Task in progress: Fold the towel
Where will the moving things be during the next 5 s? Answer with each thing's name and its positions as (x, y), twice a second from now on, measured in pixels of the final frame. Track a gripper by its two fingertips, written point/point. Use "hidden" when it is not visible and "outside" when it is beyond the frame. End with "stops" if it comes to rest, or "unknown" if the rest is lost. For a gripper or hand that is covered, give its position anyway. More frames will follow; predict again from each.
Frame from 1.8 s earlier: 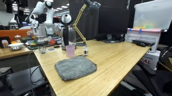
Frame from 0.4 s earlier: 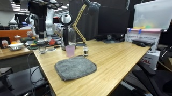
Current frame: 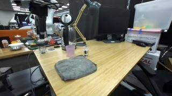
gripper: (42, 39)/(39, 35) (43, 41)/(40, 37) (50, 49)/(48, 45) (51, 51)/(49, 46) (51, 52)/(50, 47) (58, 55)/(59, 50) (58, 62)/(61, 56) (58, 63)/(61, 57) (57, 63)/(60, 57) (55, 64)/(59, 58) (54, 66)/(58, 59)

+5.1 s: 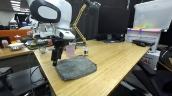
gripper: (55, 66)/(59, 59) (61, 66)/(64, 60) (62, 65)/(65, 59) (63, 64)/(65, 60) (63, 65)/(65, 61) (61, 61)/(62, 59) (58, 61)/(60, 58) (56, 63)/(59, 58) (54, 65)/(57, 61) (55, 65)/(57, 62) (56, 63)/(56, 63)

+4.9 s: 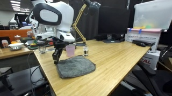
grey towel: (76, 67) (76, 66) (75, 66) (75, 66) (76, 66) (75, 64) (75, 64) (77, 65) (79, 65) stops
gripper: (56, 64)/(57, 62) (56, 63)/(56, 63) (58, 59)/(59, 59) (57, 55)/(58, 55) (59, 58)/(59, 58) (61, 52)/(61, 51) (66, 51)/(66, 51) (68, 50)/(68, 50) (73, 51)/(73, 50) stops

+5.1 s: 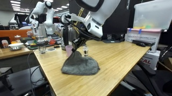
grey towel: (80, 65) (80, 67) (79, 73) (80, 74) (80, 75) (81, 75) (82, 75) (84, 74) stops
gripper: (73, 51)/(73, 51) (74, 53)/(75, 53) (70, 58)/(71, 58) (72, 65)/(72, 65) (74, 70)/(75, 70) (75, 69)/(76, 69) (77, 69)/(77, 69) (76, 67)/(81, 66) (75, 62)/(87, 60) (75, 60)/(88, 58) (75, 61)/(87, 58)

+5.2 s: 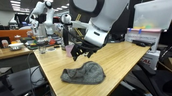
gripper: (75, 60)/(87, 57) (76, 57)/(87, 54) (80, 57)/(90, 54) (81, 58)/(91, 54) (84, 60)/(94, 56) (85, 61)/(95, 57) (80, 65)/(92, 61) (83, 62)/(94, 59) (82, 64)/(93, 61) (83, 65)/(92, 62) (85, 64)/(90, 62)

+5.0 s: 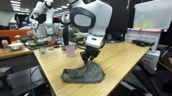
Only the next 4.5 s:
grey towel: (84, 74) (84, 73) (84, 71) (84, 68) (85, 67) (85, 68) (85, 69) (85, 71) (86, 72) (87, 75)
gripper: (85, 64)/(90, 62) (85, 63)/(87, 62) (83, 61)/(84, 61) (82, 53)/(83, 53) (84, 53)/(85, 53) (85, 52)/(85, 52) (86, 55)/(86, 55) (87, 60)/(88, 60) (88, 60)/(89, 60) (90, 64)/(91, 64)

